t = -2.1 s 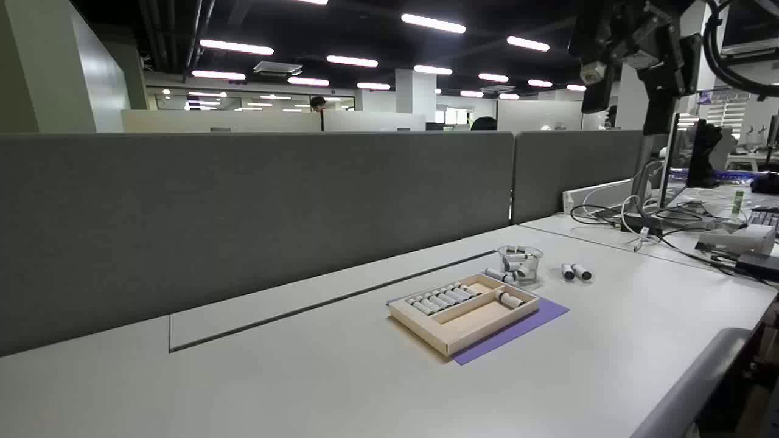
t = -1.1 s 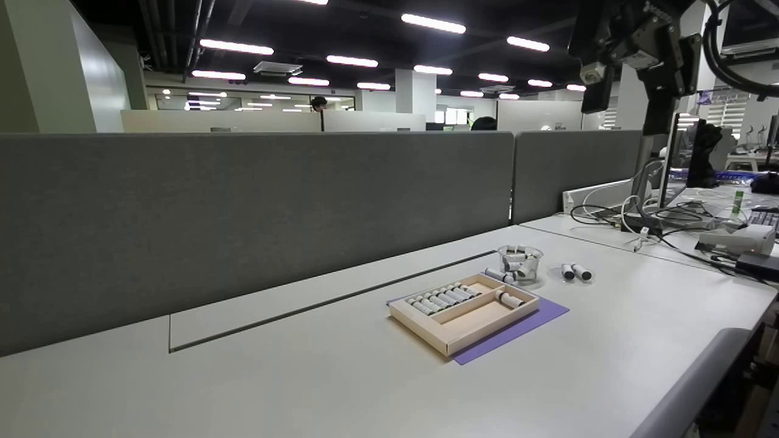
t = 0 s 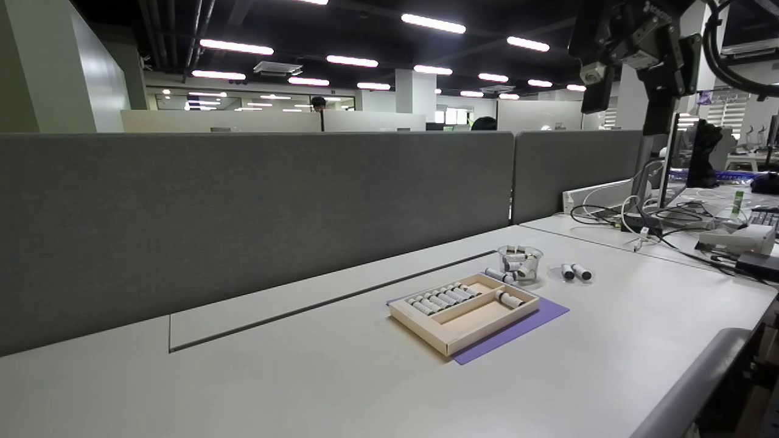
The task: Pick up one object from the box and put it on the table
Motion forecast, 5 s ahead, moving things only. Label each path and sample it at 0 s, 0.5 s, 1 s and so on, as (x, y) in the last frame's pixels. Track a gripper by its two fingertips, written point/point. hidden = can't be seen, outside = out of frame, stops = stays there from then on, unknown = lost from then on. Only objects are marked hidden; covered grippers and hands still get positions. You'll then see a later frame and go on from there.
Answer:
gripper: (654, 135)/(597, 115) (654, 135)/(597, 115) (654, 135)/(597, 115) (654, 135)/(597, 115) (592, 133)/(551, 113) (533, 160)/(511, 147) (490, 164)/(460, 156) (477, 160)/(446, 152) (479, 158)/(452, 156) (497, 186)/(475, 191) (512, 205)/(492, 213)

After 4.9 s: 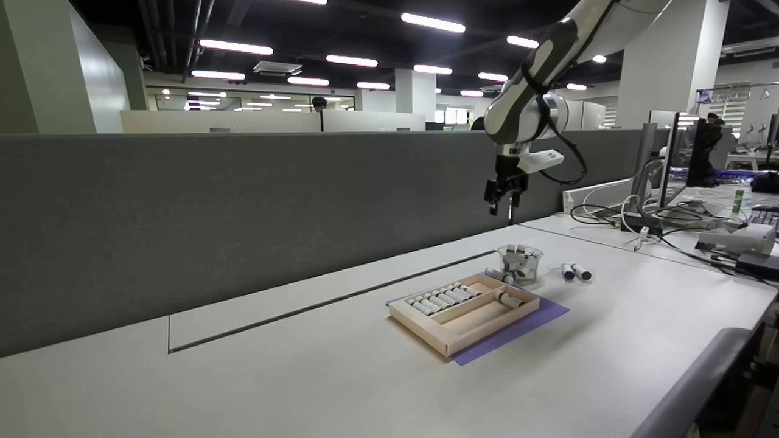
small white paint tube: (470, 291) (470, 291) (470, 291) (470, 291) (470, 291) (470, 291) (470, 291) (473, 291) (478, 288) (483, 274) (498, 239)
gripper: (514, 205)/(494, 213) (510, 203)/(490, 211) (504, 223)/(485, 232) (491, 250)/(473, 260) (484, 269)/(467, 281) (485, 277)/(468, 290) (484, 280)/(470, 291) (487, 286)/(472, 298) (481, 289)/(476, 293) (482, 276)/(478, 278) (498, 235)/(494, 237)

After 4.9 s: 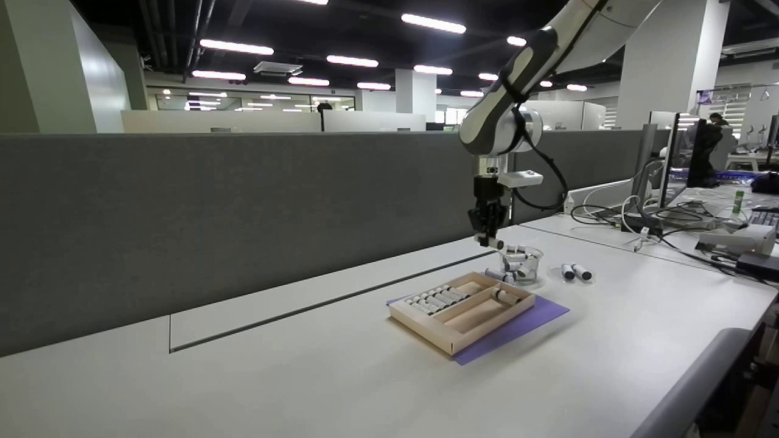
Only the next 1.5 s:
small white paint tube: (492, 242) (517, 230) (521, 243) (516, 254)
gripper: (491, 244)/(486, 245) (518, 228)/(513, 229) (521, 240)/(516, 242) (517, 244)/(508, 246)

